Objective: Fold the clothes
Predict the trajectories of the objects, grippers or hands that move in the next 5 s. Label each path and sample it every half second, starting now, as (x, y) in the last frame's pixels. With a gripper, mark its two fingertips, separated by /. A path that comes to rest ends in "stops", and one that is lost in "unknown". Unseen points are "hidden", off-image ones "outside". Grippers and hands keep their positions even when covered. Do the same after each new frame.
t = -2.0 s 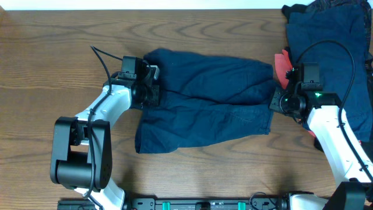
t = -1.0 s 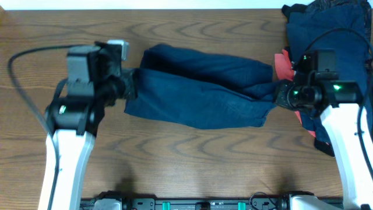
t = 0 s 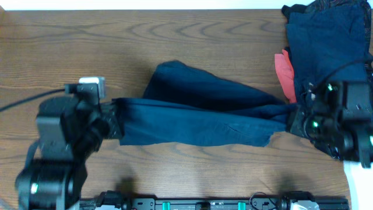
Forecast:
navy blue shorts: (198, 111) (199, 113) (202, 112) (202, 112) (202, 112) (201, 112) (201, 111) (200, 110) (194, 108) (196, 107) (205, 99)
robot's left gripper: (118, 101)/(119, 101) (135, 73)/(136, 73) (132, 77)/(150, 75) (127, 83)/(152, 82) (130, 91)/(155, 95) (129, 94)/(154, 98) (141, 95)/(165, 102) (145, 102)/(168, 108) (145, 100)/(168, 100) (141, 100)/(164, 97) (143, 104)/(164, 100)
robot's right gripper: (289, 118)/(289, 118) (277, 103)/(277, 103) (262, 96)/(276, 100) (257, 94)/(282, 101) (261, 96)/(289, 103) (264, 105)/(287, 113) (257, 112)/(280, 121) (250, 110)/(269, 117) (247, 101)/(256, 104) (258, 109)/(258, 109) (271, 85)/(271, 85)

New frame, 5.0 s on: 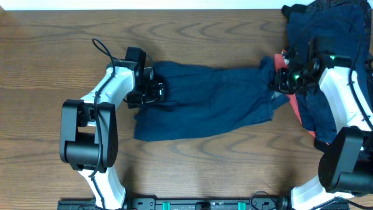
navy blue shorts: (205, 99) (199, 105) (198, 104) (227, 101) (224, 104) (206, 110) (193, 117) stops
robot's left gripper: (143, 104)/(164, 100) (141, 105)/(163, 101) (141, 104)/(163, 100) (141, 104)/(163, 100) (141, 105)/(163, 101) (141, 105)/(163, 101) (141, 104)/(163, 100) (141, 104)/(163, 100) (132, 97)/(156, 94) (110, 87)/(136, 81) (110, 89)/(136, 83)
robot's right gripper: (271, 85)/(271, 85) (244, 86)/(244, 86) (241, 86)/(241, 86) (279, 76)/(279, 76) (252, 73)/(252, 73) (202, 92)/(202, 92) (173, 106)/(187, 101) (194, 76)/(215, 71) (209, 81)/(217, 80) (184, 110)/(186, 109) (177, 110)/(183, 109)

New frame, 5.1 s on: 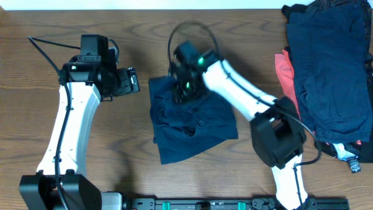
navy blue shorts: (191, 116) (192, 114) (192, 114) (193, 114) (198, 112) (162, 81) (120, 46) (111, 40) stops
robot's left gripper: (110, 90)/(136, 84) (123, 93)/(149, 89) (146, 107)/(170, 107) (159, 107)/(181, 106) (175, 102)/(181, 102) (167, 70)/(167, 70) (102, 48)/(102, 47) (99, 65)/(112, 46) (78, 60)/(101, 45) (71, 67)/(97, 52) (71, 67)/(97, 52)
robot's right gripper: (174, 99)/(184, 97) (214, 54)/(242, 53) (225, 61)/(253, 62) (226, 65)/(254, 66) (227, 63)/(254, 64) (228, 63)/(256, 64) (228, 63)/(257, 64) (228, 61)/(256, 63) (227, 53)/(254, 54) (234, 48)/(265, 42) (247, 50)/(284, 40)

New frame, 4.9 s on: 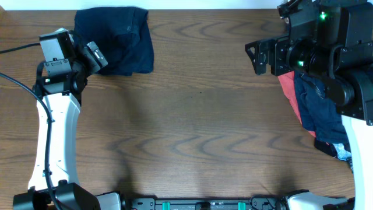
robot's left gripper: (71, 67)/(97, 52) (71, 67)/(97, 52) (71, 67)/(98, 52) (71, 67)/(98, 52) (71, 67)/(98, 52) (71, 67)/(98, 52) (71, 68)/(98, 52) (55, 69)/(85, 52) (56, 107)/(87, 91) (84, 117)/(111, 108) (92, 121)/(118, 113)
robot's right gripper: (247, 47)/(283, 37) (252, 36)/(291, 26) (269, 93)/(305, 86) (261, 122)/(292, 115) (266, 120)/(298, 116) (270, 119)/(302, 117) stops

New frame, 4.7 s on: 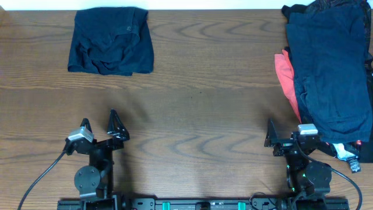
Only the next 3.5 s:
robot's left gripper: (88, 118)/(114, 110) (94, 123)/(119, 114) stops

